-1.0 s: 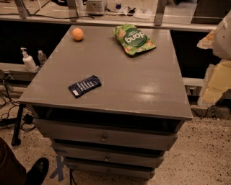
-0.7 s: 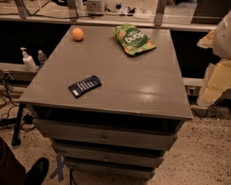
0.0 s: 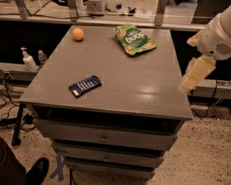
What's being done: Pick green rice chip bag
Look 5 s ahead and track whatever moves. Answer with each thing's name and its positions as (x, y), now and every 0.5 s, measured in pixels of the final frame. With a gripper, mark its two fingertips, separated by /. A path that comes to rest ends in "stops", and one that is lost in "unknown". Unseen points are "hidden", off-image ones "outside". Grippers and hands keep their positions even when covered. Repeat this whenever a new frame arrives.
robot gripper: (182, 90)/(187, 42) (165, 78)/(179, 40) (149, 66)/(171, 39) (147, 63)/(170, 37) (143, 54)/(167, 32) (140, 45)/(164, 29) (136, 42)/(159, 30) (131, 43)/(153, 32) (131, 42)/(144, 36) (133, 40)/(140, 37) (137, 38)/(141, 36)

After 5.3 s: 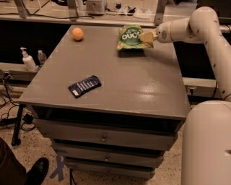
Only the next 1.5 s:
green rice chip bag: (134, 38) (137, 38) (144, 38) (150, 35)
robot gripper: (139, 37)/(142, 36) (143, 35)/(146, 34) (149, 33)/(152, 33) (157, 31)/(160, 31)

